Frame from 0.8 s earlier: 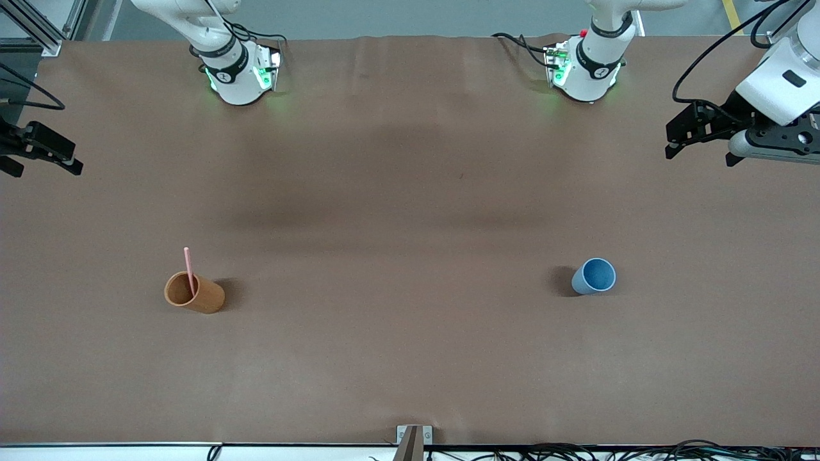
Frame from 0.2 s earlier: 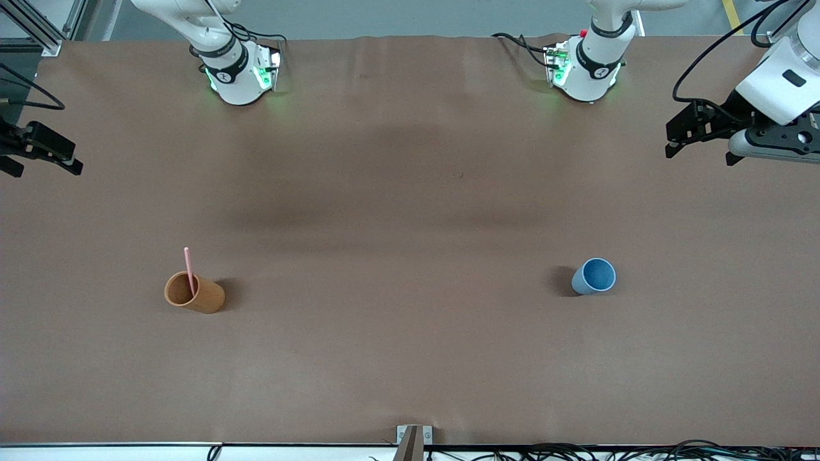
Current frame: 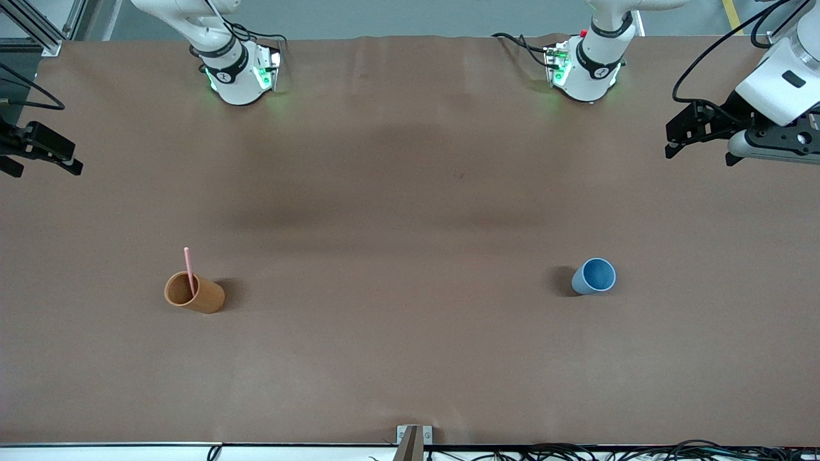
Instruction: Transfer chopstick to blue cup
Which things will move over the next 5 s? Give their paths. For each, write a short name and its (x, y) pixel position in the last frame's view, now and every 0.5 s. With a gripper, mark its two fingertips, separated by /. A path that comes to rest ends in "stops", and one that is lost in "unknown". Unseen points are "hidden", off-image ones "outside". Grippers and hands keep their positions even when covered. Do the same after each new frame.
pink chopstick: (191, 274) (191, 274) (191, 274) (191, 274) (191, 274) (191, 274) (193, 275) (184, 271) (168, 258) (209, 247) (304, 233)
blue cup: (593, 277) (593, 277) (593, 277) (593, 277) (589, 277) (559, 277) (475, 257) (437, 253) (432, 255) stops
robot's left gripper: (669, 155)/(724, 162) (639, 226)/(686, 232) (603, 276)/(641, 280) (595, 276)/(622, 279) (605, 280)/(607, 281) (574, 280)/(576, 280) (478, 248)/(480, 248) (446, 251)/(448, 251) (443, 250)/(445, 250) (437, 250)/(443, 248) (471, 260)/(506, 253)
robot's right gripper: (24, 173)/(79, 171) (24, 182)/(80, 180) (76, 230)/(123, 228) (139, 249)/(174, 247) (173, 254)/(192, 253) (179, 255)/(193, 254) (182, 255)/(189, 255) (169, 251)/(173, 251) (124, 225)/(129, 225) (181, 218)/(186, 218) (281, 203)/(285, 204)

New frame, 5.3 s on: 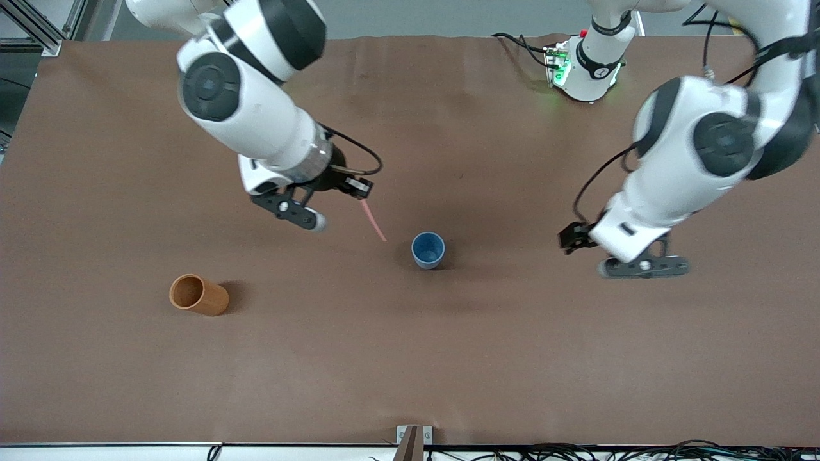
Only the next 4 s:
pink chopstick: (373, 219) (411, 227) (427, 232) (428, 233) (424, 232) stops
robot's left gripper: (565, 251)/(611, 250) (664, 182)/(718, 190) (683, 155)/(740, 163) (679, 160)/(735, 168) (681, 160)/(737, 169) (681, 160)/(736, 169) (682, 161)/(737, 169) (682, 161)/(737, 169) (690, 163)/(748, 172)
robot's right gripper: (356, 192)/(359, 194) (406, 202)/(409, 204) (415, 205)/(419, 207) (402, 210)/(424, 221) (278, 219)/(317, 235) (98, 217)/(142, 232) outside/(54, 182) (9, 132)/(68, 136) (14, 150)/(72, 154)

